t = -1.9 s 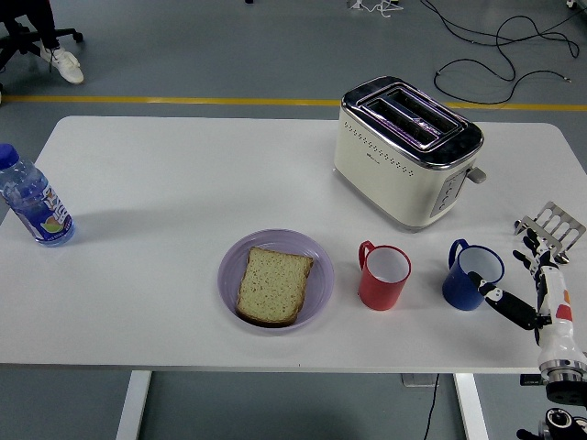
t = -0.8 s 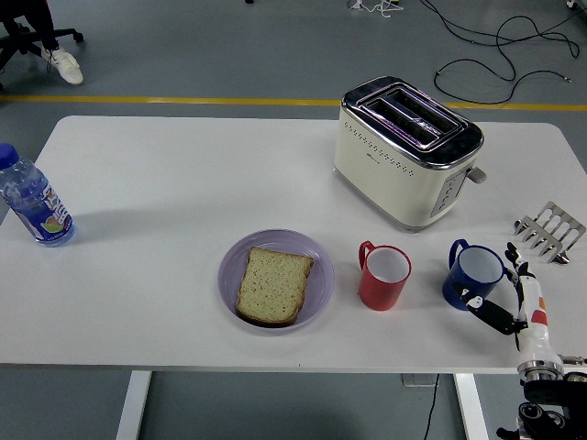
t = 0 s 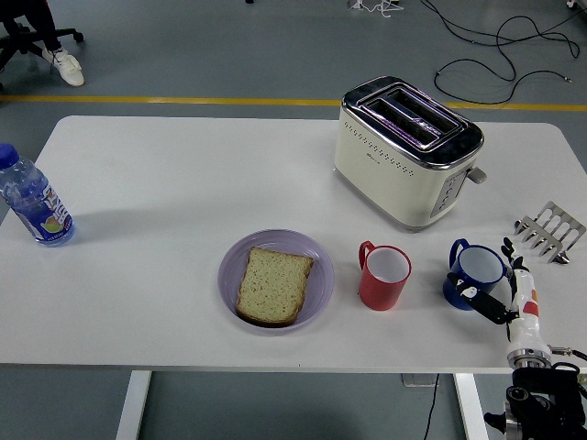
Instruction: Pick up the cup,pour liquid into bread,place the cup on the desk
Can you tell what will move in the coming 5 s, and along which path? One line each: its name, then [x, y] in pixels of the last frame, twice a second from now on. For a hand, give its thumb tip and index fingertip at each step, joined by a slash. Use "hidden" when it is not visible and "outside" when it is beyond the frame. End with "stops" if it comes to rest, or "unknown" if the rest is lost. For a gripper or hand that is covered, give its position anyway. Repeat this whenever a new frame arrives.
blue mug: [472, 276] [474, 275] [476, 273] [483, 271] [505, 243] [502, 176] [424, 151] [350, 175] [316, 208] [308, 210] [301, 215]
five-fingered robot hand: [449, 275]/[506, 239] [449, 274]/[504, 240] [450, 276]/[501, 245] [459, 271]/[506, 252] [483, 242]/[531, 230] [472, 184]/[529, 151] [397, 173]/[433, 114] [337, 201]/[336, 144] [317, 231]/[292, 187] [315, 234]/[279, 197] [301, 239]/[275, 192]

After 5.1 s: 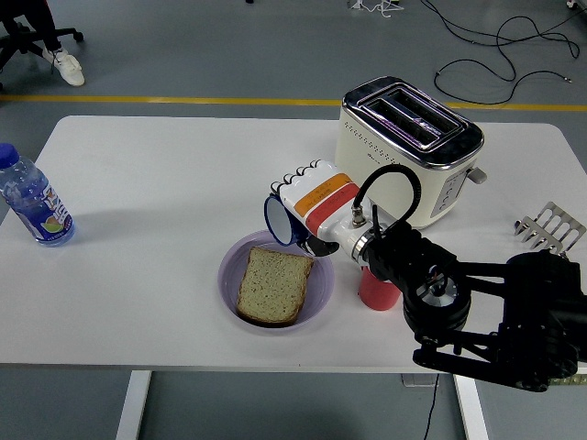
blue mug: [299, 216] [353, 151] [482, 128] [540, 183] [516, 220] [497, 255] [486, 269] [484, 274] [483, 277] stops
five-fingered robot hand: [298, 240]/[274, 191] [333, 181]/[347, 115] [451, 132]/[507, 93] [512, 185]/[568, 157] [492, 224]/[545, 204] [471, 260]/[521, 232] [460, 275]/[504, 247] [459, 281]/[494, 249] [458, 284]/[491, 245] [460, 288]/[501, 243] [460, 287]/[508, 238]

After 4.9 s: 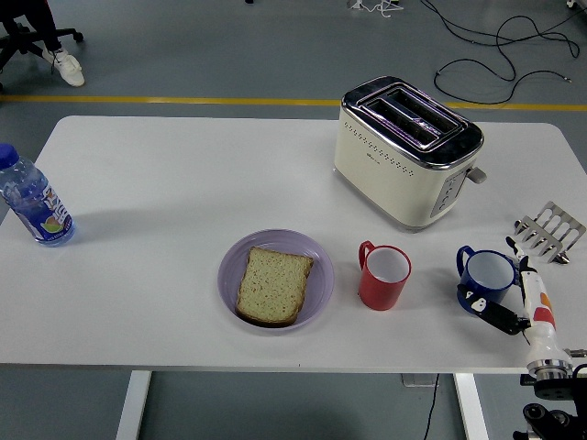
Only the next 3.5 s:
five-fingered robot hand: [460, 287]/[508, 238] [460, 286]/[510, 235] [464, 271]/[517, 212] [473, 231]/[538, 163] [535, 182]/[564, 117] [580, 186]/[574, 139] [585, 216]/[576, 179] [585, 236]/[583, 195]

